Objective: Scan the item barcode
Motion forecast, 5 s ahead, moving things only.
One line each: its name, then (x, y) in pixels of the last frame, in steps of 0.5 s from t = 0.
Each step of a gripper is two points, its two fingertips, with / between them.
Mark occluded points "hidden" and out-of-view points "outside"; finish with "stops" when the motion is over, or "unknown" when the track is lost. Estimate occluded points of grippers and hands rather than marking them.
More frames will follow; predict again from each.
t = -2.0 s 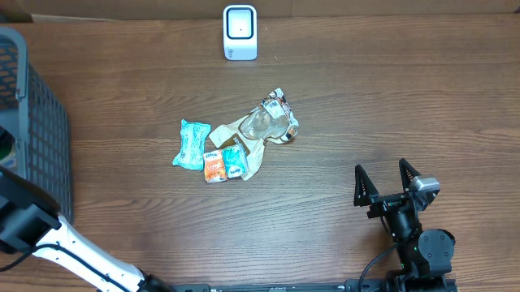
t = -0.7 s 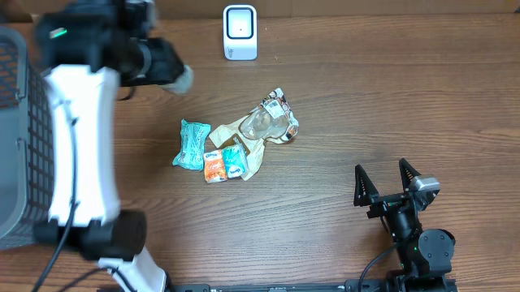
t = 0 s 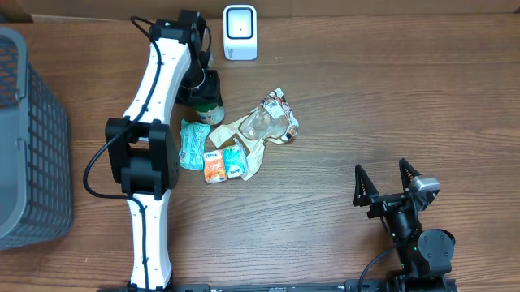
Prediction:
grey plastic basket: (31, 138) (31, 138) (31, 138) (27, 143) (24, 147) stops
robot's left gripper: (196, 103)/(215, 103) (183, 95)/(220, 94) (80, 122)/(128, 104) (26, 175)/(69, 145) (32, 131)/(81, 115) outside/(24, 114) outside/(31, 119) stops

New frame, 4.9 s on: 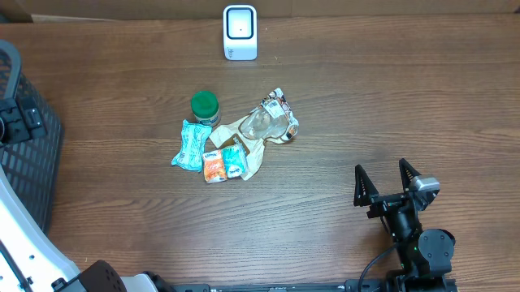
robot's left gripper: outside/(34, 120) outside/(34, 120) outside/(34, 120) outside/(34, 120) outside/(32, 119) (24, 89)/(69, 75) (179, 61)/(190, 61) (202, 73)/(209, 73) (211, 77)/(216, 77) (229, 84)/(233, 84) (241, 106)/(241, 106)
robot's right gripper: (360, 166)/(399, 160) (360, 166)/(399, 160) (373, 162)/(415, 161) (360, 166)/(400, 160) (346, 150)/(382, 141) (318, 141)/(345, 139) (321, 121)/(338, 129) (288, 129)/(300, 136) (287, 134)/(289, 135) (299, 123)/(299, 123) (293, 106)/(307, 111)

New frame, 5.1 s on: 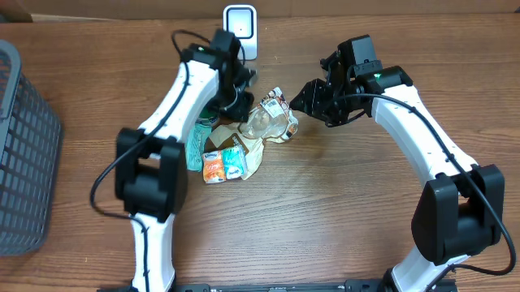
beige and brown pouch with clear window: (253, 132) (256, 132) (258, 132) (259, 134) (264, 135) (258, 124) (240, 110) (271, 58) hidden hidden (258, 16)
small teal tissue pack: (234, 162) (237, 167) (240, 171) (241, 178) (241, 187) (244, 191) stops
robot's left gripper: (242, 119)/(242, 119) (246, 131)/(246, 131) (249, 133)/(249, 133) (249, 135)/(249, 135) (244, 109)/(244, 109) (157, 49)/(158, 49) (89, 65)/(127, 52) stops
robot's right gripper: (293, 107)/(307, 113) (271, 131)/(284, 137) (263, 147)/(278, 158) (256, 151)/(258, 152) (268, 153)/(269, 154) (271, 128)/(271, 128) (260, 130)/(260, 130) (289, 82)/(289, 82) (312, 18)/(312, 18) (301, 8)/(301, 8) (280, 19)/(280, 19)

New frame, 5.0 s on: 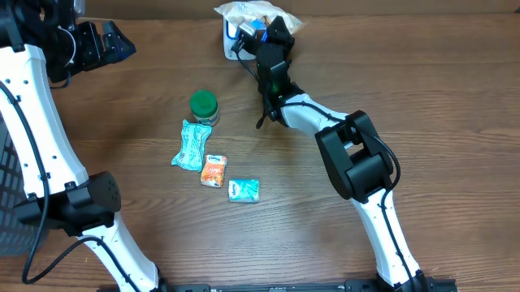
beige and brown pouch with clear window: (258, 16) (260, 8) (284, 22) (324, 62) (349, 110) (343, 132) stops
small teal tissue pack: (244, 191) (244, 191) (244, 191) (244, 191) (244, 191) (244, 191) (243, 188) (242, 182) (240, 176) stops
robot's right gripper: (280, 19)/(280, 19) (280, 16)/(280, 16) (299, 19)/(299, 19) (337, 92)/(337, 92) (360, 129)/(360, 129) (342, 101)/(373, 112) (274, 153)/(280, 152) (244, 209)/(245, 209) (256, 167)/(260, 167) (248, 171)/(263, 174) (248, 182)/(253, 183)

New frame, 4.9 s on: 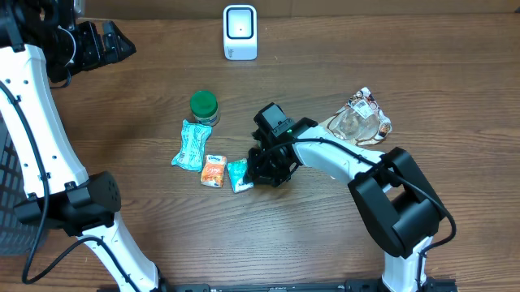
small teal tissue pack: (240, 175) (240, 175) (247, 122) (247, 69) (245, 83) (267, 56) hidden hidden hidden hidden hidden
robot's right gripper: (248, 181)/(253, 182) (250, 182)/(250, 182) (255, 131)/(255, 131) (256, 79)/(256, 79) (257, 100)/(257, 100) (275, 67)/(275, 67) (269, 7)/(269, 7) (263, 12)/(263, 12) (249, 25)/(249, 25) (244, 36)/(245, 36) (309, 126)/(309, 126)

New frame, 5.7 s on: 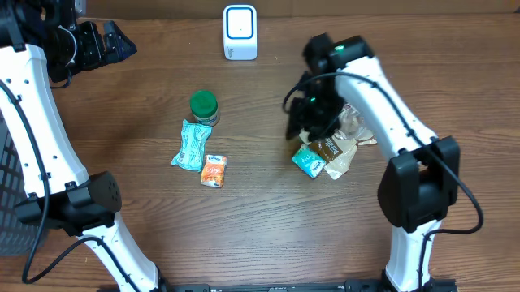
small orange tissue pack: (214, 171) (214, 171) (214, 171) (216, 172) (230, 172) (240, 173) (245, 160) (250, 148) stops
robot's right gripper: (289, 139)/(306, 141) (238, 153)/(271, 153) (224, 172)/(245, 176) (220, 175)/(229, 177) (231, 180)/(231, 180) (240, 167)/(253, 160) (231, 196)/(243, 194) (268, 138)/(280, 139) (251, 153)/(266, 155) (260, 157)/(260, 157) (249, 154)/(249, 154)

